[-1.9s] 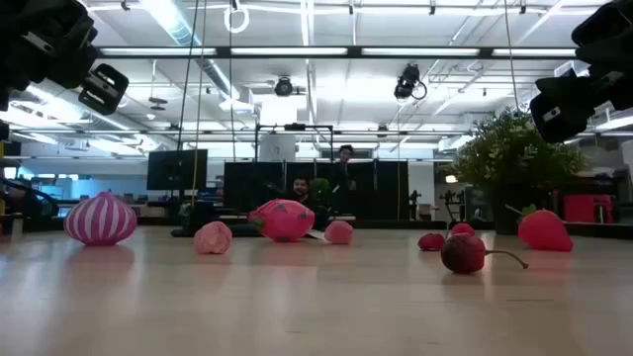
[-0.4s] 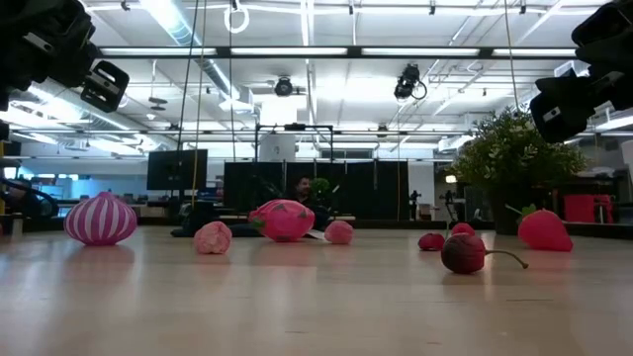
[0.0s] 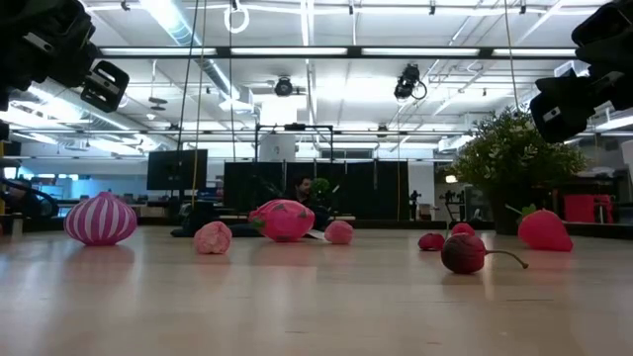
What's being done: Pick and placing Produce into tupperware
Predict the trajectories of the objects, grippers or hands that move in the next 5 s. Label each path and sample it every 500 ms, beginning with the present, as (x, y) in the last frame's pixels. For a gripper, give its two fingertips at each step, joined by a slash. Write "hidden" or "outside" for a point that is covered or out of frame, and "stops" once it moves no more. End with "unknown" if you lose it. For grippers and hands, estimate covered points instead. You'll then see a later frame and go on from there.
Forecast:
robot's left gripper: (86, 28)/(62, 10) (86, 28)/(62, 10) (86, 28)/(62, 10) (87, 11)/outside (142, 39)/(128, 26) (154, 23)/(145, 10) (149, 13)/(140, 1) (149, 11)/(140, 1) (148, 1)/outside (148, 4)/outside (149, 15)/(140, 4)
robot's right gripper: (579, 53)/(539, 83) (579, 54)/(539, 83) (579, 55)/(539, 83) (580, 57)/(538, 82) outside outside outside outside/(376, 19) (401, 79)/(418, 95) (408, 119)/(427, 130) (458, 176)/(482, 176)

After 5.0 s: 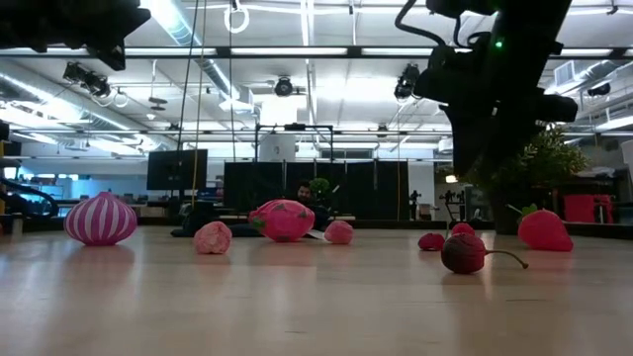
large red strawberry: (544, 229) (544, 229) (544, 229) (531, 197) (517, 164) (509, 144) hidden hidden hidden hidden hidden
robot's left gripper: (149, 15)/(140, 4) (149, 24)/(141, 13) (149, 28)/(141, 16) (149, 29)/(141, 18) (149, 33)/(140, 21) (149, 33)/(140, 22) (149, 33)/(140, 22) (153, 35)/(145, 26) (154, 22)/(147, 12) stops
robot's right gripper: (458, 176)/(482, 176) (474, 193)/(501, 192) (492, 221)/(522, 219) (498, 220)/(513, 219) (495, 204)/(496, 204) (485, 60)/(485, 60) outside outside outside outside outside

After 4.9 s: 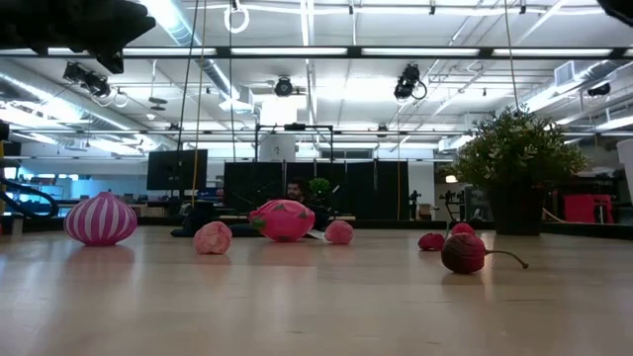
robot's right gripper: outside (478, 62)/(490, 74) (454, 165)/(468, 169) (435, 215)/(451, 216) (430, 221)/(448, 221) (434, 225)/(452, 225) (425, 224)/(435, 225) (424, 222)/(425, 222) (386, 152)/(386, 152) (581, 57)/(581, 57) outside

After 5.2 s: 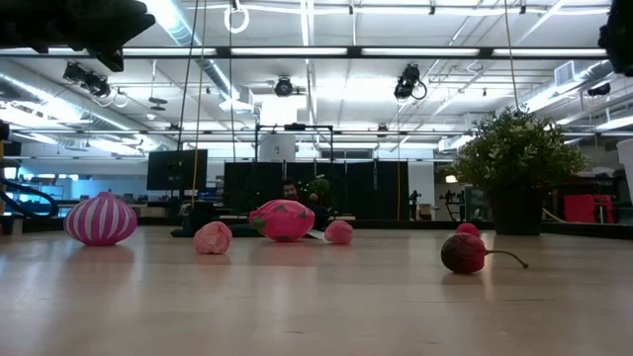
small red berry: (467, 233) (467, 233) (467, 233) (467, 233) (467, 233) (467, 233) (467, 233) (467, 233) (468, 234) (437, 211) (514, 103)
robot's right gripper: outside outside outside (501, 12)/(505, 20) (415, 71)/(419, 73) (416, 141)/(433, 142) (457, 220)/(482, 216) (446, 234)/(472, 232) (450, 246)/(472, 245) (433, 233)/(450, 234) (406, 117)/(422, 128)

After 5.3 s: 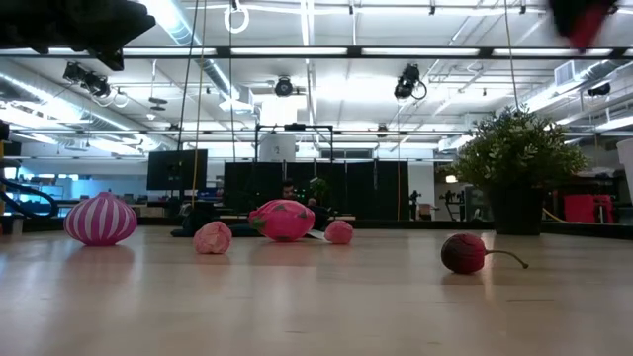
dark red cherry with stem: (464, 253) (464, 253) (464, 253) (464, 253) (464, 253) (464, 253) (489, 256) (499, 256) (492, 255) (485, 242) (504, 54)
white plastic container: (627, 172) (627, 172) (615, 186) (609, 196) stops
robot's right gripper: (563, 40)/(579, 54) outside outside outside outside (449, 94)/(454, 112) (451, 217)/(452, 221) (469, 287)/(465, 275) (511, 285)/(502, 274) (489, 263)/(487, 260) (514, 68)/(511, 74)

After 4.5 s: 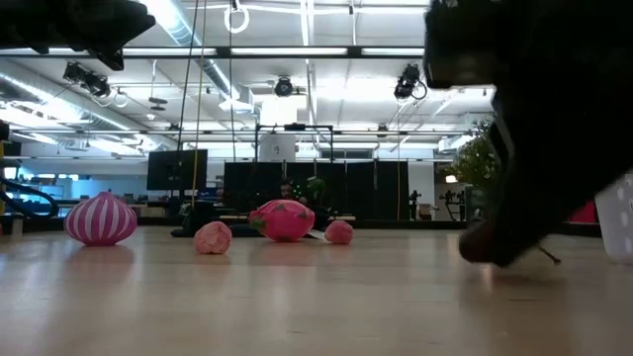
dark red cherry with stem: (485, 242) (504, 54) hidden hidden hidden hidden hidden hidden hidden hidden hidden
robot's left gripper: (154, 21)/(147, 11) (154, 21)/(147, 11) (154, 22)/(147, 13) (154, 20)/(147, 11) (154, 20)/(147, 11) (154, 19)/(147, 10) (166, 34)/(159, 22) (207, 22)/(205, 6) (254, 132)/(258, 125) (285, 200)/(289, 194) (290, 208)/(297, 202)
robot's right gripper: (489, 263)/(487, 260) (514, 68)/(511, 74) outside outside outside outside/(508, 19) (404, 101)/(419, 110) (393, 124)/(411, 129) (396, 117)/(413, 122) (415, 101)/(432, 112) (448, 81)/(460, 97)

